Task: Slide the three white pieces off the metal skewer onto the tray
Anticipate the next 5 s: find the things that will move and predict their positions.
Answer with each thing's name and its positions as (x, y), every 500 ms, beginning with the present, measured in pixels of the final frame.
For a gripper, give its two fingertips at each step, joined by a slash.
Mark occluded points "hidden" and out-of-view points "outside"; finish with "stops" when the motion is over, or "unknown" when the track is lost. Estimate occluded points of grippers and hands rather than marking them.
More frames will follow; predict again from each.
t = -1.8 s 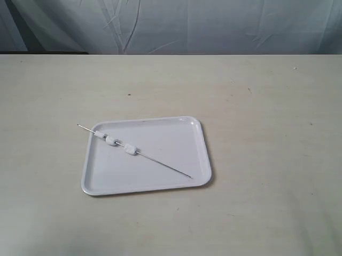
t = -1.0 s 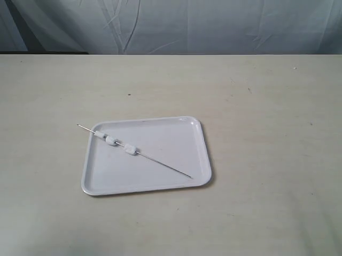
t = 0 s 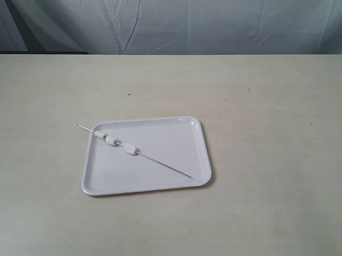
metal skewer: (135, 151) (135, 151) (135, 151) (135, 151) (135, 151) (135, 150) (135, 150) (131, 144) (144, 143) (158, 143) (150, 151)
small white piece: (100, 135) (100, 135) (100, 135) (100, 135) (100, 135) (100, 134) (100, 134) (94, 127) (102, 122) (111, 112) (106, 112)
small white piece: (111, 141) (111, 141) (111, 141) (111, 141) (111, 141) (111, 140) (112, 140) (107, 133) (115, 129) (125, 122) (118, 124)
small white piece: (130, 149) (130, 149) (130, 149) (130, 149) (130, 149) (131, 149) (131, 148) (127, 142) (138, 140) (150, 138) (141, 143)
robot's left gripper: outside outside outside (71, 121)/(88, 131) (83, 127)/(99, 131) (85, 127)/(101, 131) (85, 127)/(101, 131) (86, 134)/(101, 130) (84, 134)/(98, 123) (94, 126)/(104, 111) (95, 122)/(105, 107)
robot's right gripper: outside outside outside (186, 117)/(199, 105) (159, 180)/(166, 163) (163, 177)/(168, 169) (166, 173)/(167, 173) (164, 167)/(164, 167) (180, 162)/(180, 162) (197, 175)/(198, 175) (186, 188)/(186, 187)

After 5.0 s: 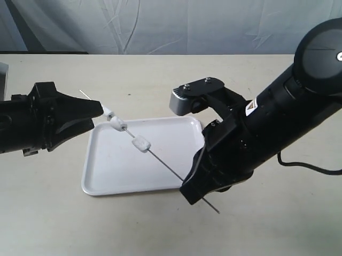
metal skewer: (150, 151) (136, 151) (133, 155) (133, 155) (171, 188) (192, 180) (193, 159) (184, 146) (168, 153) (156, 158) (153, 159)
small white piece: (106, 112) (92, 112) (88, 114) (88, 113) (83, 115) hidden hidden (139, 178) stops
small white piece: (118, 124) (104, 122) (101, 126) (100, 125) (136, 155) (158, 145) (166, 124) (164, 113) (148, 118) (136, 126) (134, 133)
small white piece: (141, 143) (128, 144) (126, 148) (126, 148) (164, 180) (185, 172) (186, 150) (179, 137) (162, 142) (150, 148) (146, 150)
robot's left gripper: (95, 122)/(105, 107) (96, 118)/(105, 102) (97, 116)/(104, 101) (98, 112)/(101, 105) (90, 110)/(93, 103) (96, 148)/(101, 144) (115, 150)/(126, 143) (138, 123)/(142, 112) (138, 122)/(142, 112) (138, 123)/(142, 112) (141, 129)/(144, 122)
robot's right gripper: (186, 188)/(186, 187) (173, 190)/(174, 190) (173, 197)/(174, 196) (173, 197)/(174, 196) (217, 251)/(217, 250) (240, 235)/(240, 234) (230, 210)/(231, 209) (204, 192)/(205, 192) (187, 197)/(188, 197) (177, 206)/(178, 205) (177, 203)/(178, 203)

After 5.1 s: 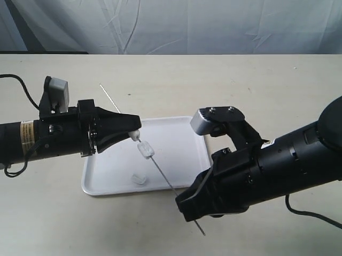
metal skewer: (152, 159) (153, 158) (155, 175) (165, 212) (175, 175) (185, 137) (167, 134) (150, 142) (135, 150) (130, 148) (131, 147)
small white piece: (134, 134) (135, 133) (114, 120) (81, 111) (101, 139) (121, 167) stops
small white piece: (146, 150) (146, 149) (146, 165) (157, 205) (168, 165) (180, 126) (163, 123) (145, 132) (129, 141) stops
robot's left gripper: (141, 129)/(144, 122) (141, 124)/(142, 121) (118, 110)/(119, 107) (86, 102)/(87, 100) (111, 143)/(116, 141) (132, 132)/(137, 127) (134, 141)/(139, 134) (135, 139)/(139, 131) (135, 138)/(139, 130) (135, 142)/(140, 134) (138, 140)/(140, 137)
robot's right gripper: (177, 203)/(178, 202) (179, 205)/(180, 205) (184, 227)/(185, 227) outside (201, 213)/(201, 213) (198, 179)/(199, 179) (185, 172)/(185, 172) (164, 184)/(164, 184) (148, 192)/(149, 192) (146, 188)/(146, 188) (148, 190)/(149, 190)

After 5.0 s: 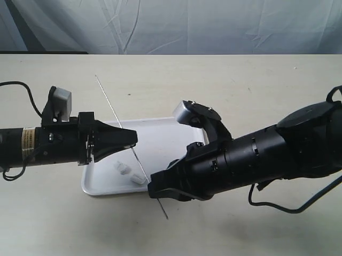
metal skewer: (131, 147) (139, 162) (133, 164) (124, 164) (122, 162) (142, 167) (144, 163) (145, 162) (145, 161) (143, 162) (139, 163)
small white piece: (128, 141) (131, 143) (122, 140) (109, 135) (106, 129) (127, 127) (131, 123) (133, 122) (134, 121) (130, 121) (122, 122)
robot's left gripper: (138, 140)/(140, 137) (141, 140)/(142, 138) (120, 113)/(121, 111) (100, 111)/(100, 108) (118, 127)/(119, 125) (140, 125)/(141, 123) (141, 121)/(142, 119) (145, 120)/(146, 117) (146, 116)/(147, 114) (145, 113)/(146, 109) (143, 111)/(145, 106)
robot's right gripper: (148, 190)/(149, 190) (154, 216)/(155, 215) outside outside (142, 185)/(159, 176) (145, 199)/(160, 192) (149, 200)/(152, 199) (148, 203)/(149, 203) (145, 204)/(146, 204) (143, 212)/(144, 212) (145, 209)/(146, 209)

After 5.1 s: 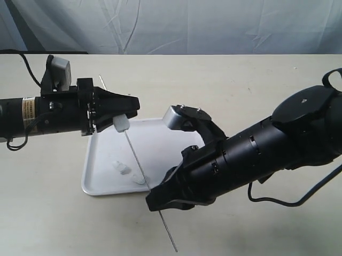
metal skewer: (138, 163) (143, 153) (146, 153) (148, 154) (152, 166) (155, 179) (166, 201) (165, 150) (163, 161) (158, 171) (158, 171)
small white piece: (121, 167) (121, 167) (121, 167) (121, 167) (121, 167) (121, 167) (121, 168) (111, 178) stops
small white piece: (121, 122) (130, 117) (132, 117) (133, 116) (125, 110) (117, 104) (108, 102) (132, 153) stops
robot's left gripper: (140, 110)/(142, 103) (138, 122)/(143, 113) (140, 121)/(141, 117) (139, 114)/(141, 110) (139, 112)/(140, 109) (126, 105)/(127, 102) (112, 100)/(113, 97) (113, 139)/(122, 135) (127, 122)/(134, 119) (106, 104)/(111, 107) (46, 99)/(57, 116)
robot's right gripper: (147, 204)/(147, 204) (150, 191)/(150, 191) (150, 190)/(151, 190) (154, 194)/(155, 194) (154, 196)/(155, 195) (166, 227)/(167, 227) (180, 254)/(181, 254) (175, 187)/(176, 186) (172, 189)/(172, 189) (163, 183)/(180, 176) (177, 120)/(194, 110)

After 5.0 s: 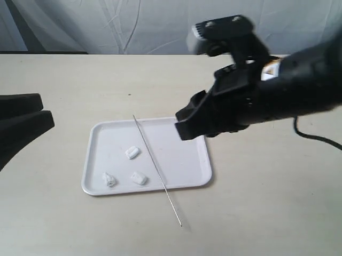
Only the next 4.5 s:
robot's left gripper: (46, 99)/(57, 116) (30, 129)/(47, 155) (46, 161)/(61, 187) (33, 151)/(38, 156) outside outside outside outside stops
robot's right gripper: (177, 120)/(194, 110) (276, 116)/(294, 102) (276, 183)/(289, 168) (275, 191)/(288, 175) outside outside outside outside stops

